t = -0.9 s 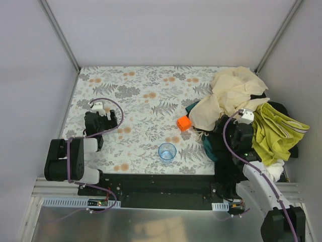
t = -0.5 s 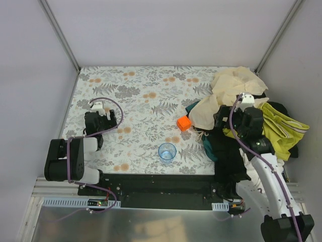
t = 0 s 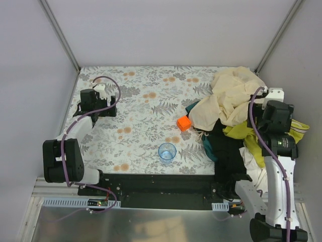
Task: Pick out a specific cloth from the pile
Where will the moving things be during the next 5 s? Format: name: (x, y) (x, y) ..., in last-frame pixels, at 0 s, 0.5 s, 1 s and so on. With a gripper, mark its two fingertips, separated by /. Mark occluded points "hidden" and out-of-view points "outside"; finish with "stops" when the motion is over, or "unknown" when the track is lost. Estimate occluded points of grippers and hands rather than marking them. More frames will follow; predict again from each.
yellow-green cloth with striped trim: (270, 135) (270, 135) (270, 134) (278, 119) (277, 88) (255, 62) (209, 57) (127, 97) (98, 126) (98, 134) (101, 135)
cream cloth: (230, 98) (230, 98) (230, 98) (228, 97) (226, 96) (225, 95) stops
left gripper: (97, 98)/(113, 97) (98, 101)/(115, 100) (98, 103)/(115, 102) (98, 103)/(115, 103) (98, 104)/(116, 103) (98, 104)/(115, 104) (92, 103)/(108, 102) (67, 103)/(82, 99) (55, 99)/(70, 93) (57, 96)/(72, 91) (81, 89)/(97, 87)
right gripper: (252, 105)/(271, 107) (247, 113)/(263, 108) (253, 115)/(261, 110) (273, 100)/(276, 99) (286, 69)/(289, 70) (273, 45)/(276, 46) (230, 38)/(234, 38) (139, 80)/(141, 78) (107, 122)/(108, 120) (106, 139)/(113, 128) (162, 111)/(177, 105)

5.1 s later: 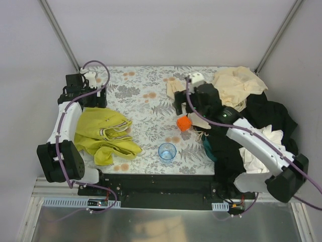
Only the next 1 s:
left gripper: (87, 88)/(104, 86) (94, 95)/(111, 94) (101, 103)/(118, 102)
right gripper: (178, 102)/(194, 99) (199, 108)/(216, 107) (221, 114)/(238, 116)

